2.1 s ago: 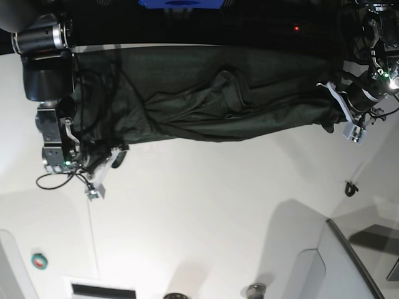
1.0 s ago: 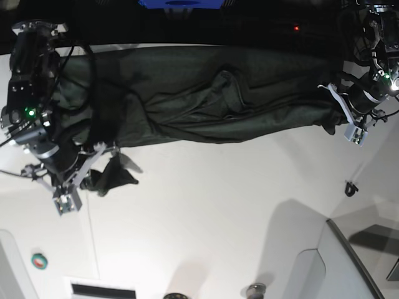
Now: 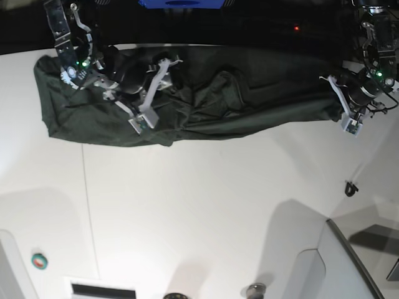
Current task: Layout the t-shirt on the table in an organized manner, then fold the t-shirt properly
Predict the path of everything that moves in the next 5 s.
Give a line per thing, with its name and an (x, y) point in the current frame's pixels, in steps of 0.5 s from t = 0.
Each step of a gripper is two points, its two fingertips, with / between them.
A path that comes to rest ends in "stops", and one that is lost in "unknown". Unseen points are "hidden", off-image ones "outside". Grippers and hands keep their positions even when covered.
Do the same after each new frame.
robot's right gripper: (187, 88)/(169, 96) (175, 135)/(159, 139) (170, 134)/(155, 137) (164, 131)/(149, 135) (189, 126)/(188, 126) (271, 105)/(271, 106) (306, 102)/(305, 103) (317, 94)/(307, 114) (122, 178)/(97, 179) (60, 142)/(58, 142) (71, 138)/(69, 138)

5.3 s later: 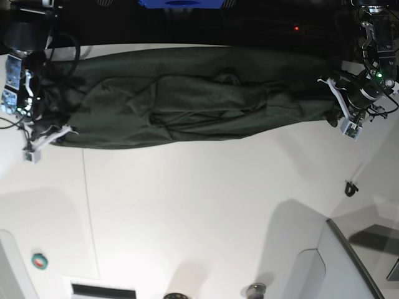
dark green t-shirt: (180, 95) (175, 93) (175, 93) (175, 93) (175, 93) (175, 93) (175, 93) (175, 94) (176, 102) stops
robot's left gripper: (337, 115)/(336, 114) (336, 111)/(335, 110) (331, 111)/(330, 111) (330, 101)/(329, 101) (332, 101)/(322, 94) (326, 103)/(317, 97) (314, 84)/(314, 84) (323, 89)/(323, 89) (326, 97)/(326, 97) (348, 106)/(348, 106) (374, 80)/(374, 80)
robot's right gripper: (63, 141)/(62, 141) (52, 141)/(51, 141) (56, 147)/(55, 147) (65, 146)/(64, 146) (65, 146)/(64, 146) (65, 147)/(64, 147) (66, 141)/(65, 141) (112, 120)/(112, 121) (106, 128)/(105, 128) (186, 140)/(173, 150) (191, 134)/(180, 144)

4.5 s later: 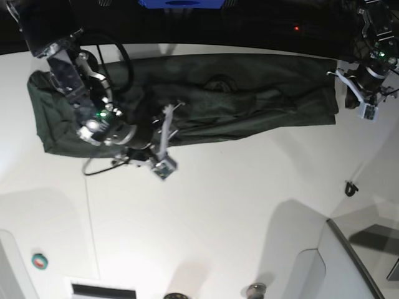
robot's left gripper: (348, 106)/(348, 106) (374, 80)/(374, 80) (371, 71)/(371, 71) (372, 71)/(372, 71) (370, 73)/(370, 73) (370, 73)/(370, 73) (370, 75)/(370, 75) (366, 78)/(366, 78) (343, 91)/(343, 91) (345, 83)/(345, 83) (347, 83)/(347, 83)
robot's right gripper: (186, 140)/(173, 150) (191, 134)/(180, 144) (175, 139)/(163, 148) (179, 140)/(178, 141) (168, 123)/(167, 123) (167, 108)/(167, 108) (169, 92)/(161, 99) (84, 166)/(76, 168) (84, 149)/(84, 149) (64, 150)/(64, 150) (55, 148)/(54, 148)

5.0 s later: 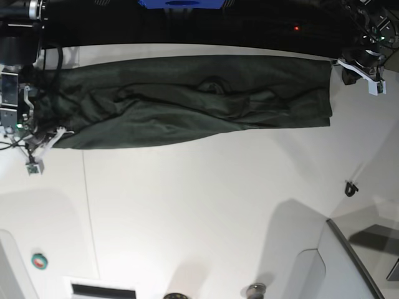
dark green t-shirt: (171, 101) (171, 101) (171, 101) (177, 101) (190, 102) (208, 103) (188, 103) (176, 104) (172, 104) stops
robot's left gripper: (347, 83)/(347, 83) (373, 92)/(367, 93) (344, 100)/(320, 107) (328, 105)/(316, 109) (338, 115)/(337, 115) (357, 117)/(355, 117) (305, 112)/(302, 112) (235, 134)/(232, 134) (199, 120)/(196, 119) (197, 123)/(194, 122) (192, 121)/(190, 120)
robot's right gripper: (55, 148)/(54, 148) (62, 158)/(62, 158) (69, 150)/(69, 150) (70, 149)/(69, 149) (70, 144)/(70, 144) (70, 140)/(69, 140) stops

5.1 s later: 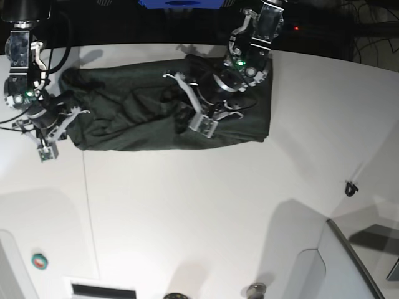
robot's left gripper: (182, 120)/(177, 117) (188, 134)/(157, 117) (328, 103)/(328, 103) (354, 68)/(354, 68) stops
robot's right gripper: (70, 140)/(70, 140) (70, 140)/(70, 140) (140, 139)/(129, 144) (187, 129)/(170, 136) (178, 129)/(178, 129) (174, 147)/(173, 147) (192, 97)/(167, 111) (211, 85)/(190, 97) (213, 94)/(193, 104) (193, 88)/(192, 89) (183, 76)/(183, 76)

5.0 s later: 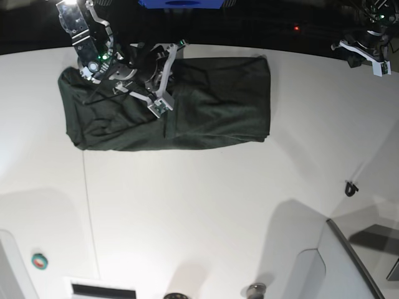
dark green t-shirt: (168, 104) (168, 104) (168, 104) (168, 104) (168, 104) (172, 105) (178, 107) (180, 108) (182, 108) (184, 108) (190, 108)
robot's left gripper: (353, 66)/(353, 66) (352, 65)/(352, 65) (352, 66)/(352, 66) (351, 66)/(351, 66) (317, 97)/(316, 97) (232, 111)/(232, 110) (283, 117)/(283, 117) (310, 133)/(310, 133) (336, 119)/(336, 119) (325, 120)/(325, 120) (298, 120)/(298, 120)
robot's right gripper: (183, 76)/(183, 76) (173, 78)/(172, 79) (180, 87)/(162, 100) (189, 127)/(185, 129) (181, 119)/(180, 120) (110, 152)/(93, 154) (70, 124)/(50, 122) (77, 105)/(52, 102) (94, 119)/(72, 112) (128, 107)/(104, 105) (140, 107)/(122, 105)

